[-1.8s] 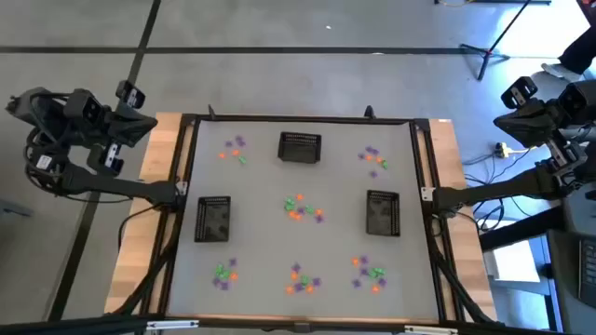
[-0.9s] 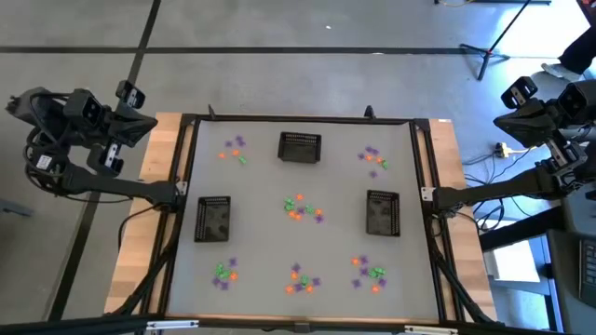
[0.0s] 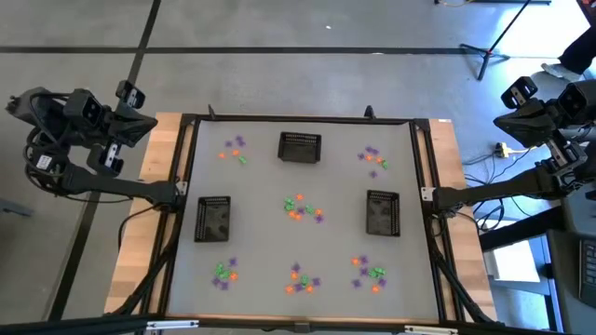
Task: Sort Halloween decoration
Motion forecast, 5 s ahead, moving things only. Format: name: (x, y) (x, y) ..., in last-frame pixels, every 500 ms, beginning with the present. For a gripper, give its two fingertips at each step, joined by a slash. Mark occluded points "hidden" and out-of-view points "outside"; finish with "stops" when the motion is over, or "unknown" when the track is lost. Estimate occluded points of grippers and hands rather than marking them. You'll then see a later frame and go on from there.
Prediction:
robot's left gripper: (158, 122)/(158, 122) (158, 122)/(158, 122) (158, 122)/(158, 122) (150, 115)/(150, 115) (180, 104)/(180, 104) (220, 124)/(220, 124) (223, 118)/(224, 120) (239, 134)/(244, 138) (241, 148)/(249, 153) (241, 157)/(251, 160) (240, 156)/(249, 159)

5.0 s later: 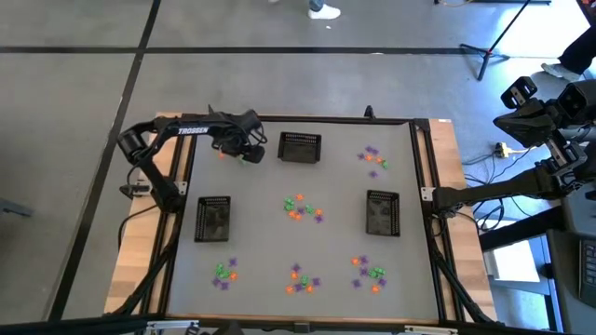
robot's left gripper: (240, 156)/(249, 159) (241, 160)/(250, 163) (247, 164)/(249, 165) (244, 162)/(246, 163) (241, 165)/(247, 167) (242, 163)/(250, 166) (244, 173)/(252, 173) (241, 169)/(247, 170) (249, 165)/(249, 165) (292, 122)/(292, 123) (304, 129)/(304, 130)

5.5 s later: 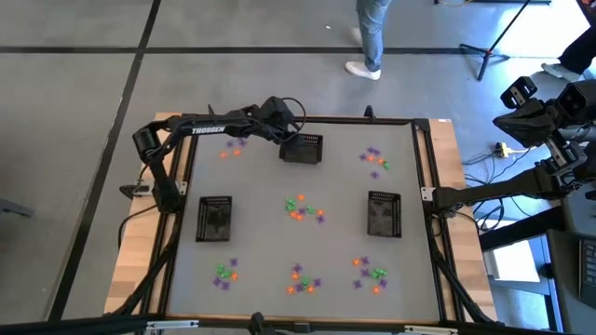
robot's left gripper: (297, 140)/(302, 143) (300, 120)/(304, 126) (288, 103)/(292, 107) (270, 83)/(273, 89) (271, 88)/(272, 95) (263, 93)/(263, 102) (257, 83)/(259, 92) (260, 83)/(264, 90) (265, 83)/(269, 91) (265, 90)/(269, 97) (266, 92)/(270, 99)
robot's right gripper: (490, 122)/(490, 122) (501, 109)/(501, 109) (461, 59)/(461, 59) (385, 102)/(385, 102) (369, 121)/(369, 121) (377, 121)/(377, 121) (387, 142)/(387, 142) (386, 161)/(386, 161) (374, 150)/(381, 145) (370, 154)/(377, 150) (368, 155)/(375, 151)

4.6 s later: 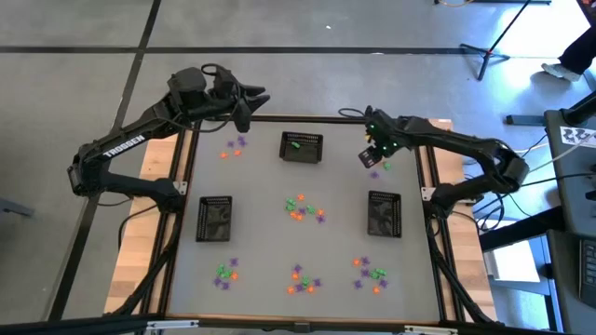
robot's right gripper: (370, 156)/(377, 152) (367, 156)/(374, 152) (367, 161)/(372, 158) (368, 162)/(369, 161) (374, 174)/(374, 174) (390, 202)/(391, 201) (387, 206)/(391, 199) (385, 162)/(392, 158) (383, 167)/(390, 163) (382, 171)/(388, 168) (384, 168)/(385, 168)

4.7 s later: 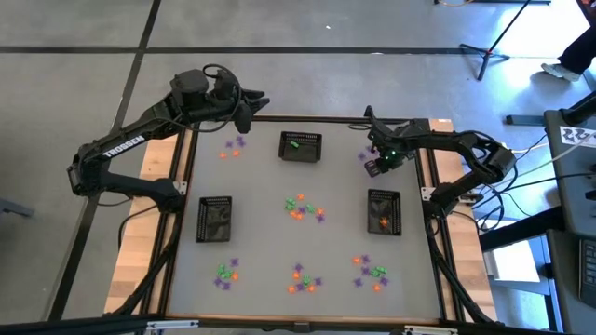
robot's left gripper: (265, 94)/(269, 100) (265, 94)/(269, 100) (263, 92)/(268, 98) (264, 93)/(268, 99) (264, 94)/(269, 99) (264, 94)/(269, 99) (264, 93)/(268, 99) (265, 96)/(269, 102) (253, 100)/(259, 104) (231, 125)/(238, 128) (226, 136)/(233, 140)
robot's right gripper: (383, 170)/(387, 168) (384, 167)/(384, 167) (386, 161)/(386, 161) (379, 163)/(387, 161) (380, 165)/(383, 164) (378, 158)/(379, 157) (329, 119)/(330, 119) (311, 130)/(313, 128) (312, 128)/(318, 123) (325, 109)/(331, 103) (331, 116)/(338, 110)

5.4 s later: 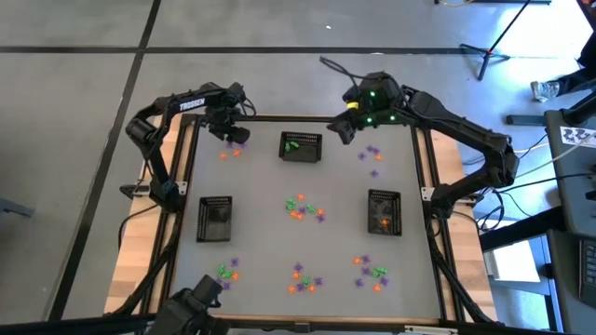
purple toy spider: (229, 144) (229, 144) hidden hidden hidden hidden hidden hidden hidden (211, 207) (211, 207)
robot's left gripper: (225, 141)/(232, 144) (226, 144)/(233, 147) (227, 146)/(234, 149) (232, 148)/(234, 149) (233, 141)/(233, 141) (217, 163)/(217, 163) (207, 198)/(207, 199) (208, 206)/(213, 211) (210, 196)/(215, 200) (227, 177)/(232, 182) (234, 141)/(240, 145)

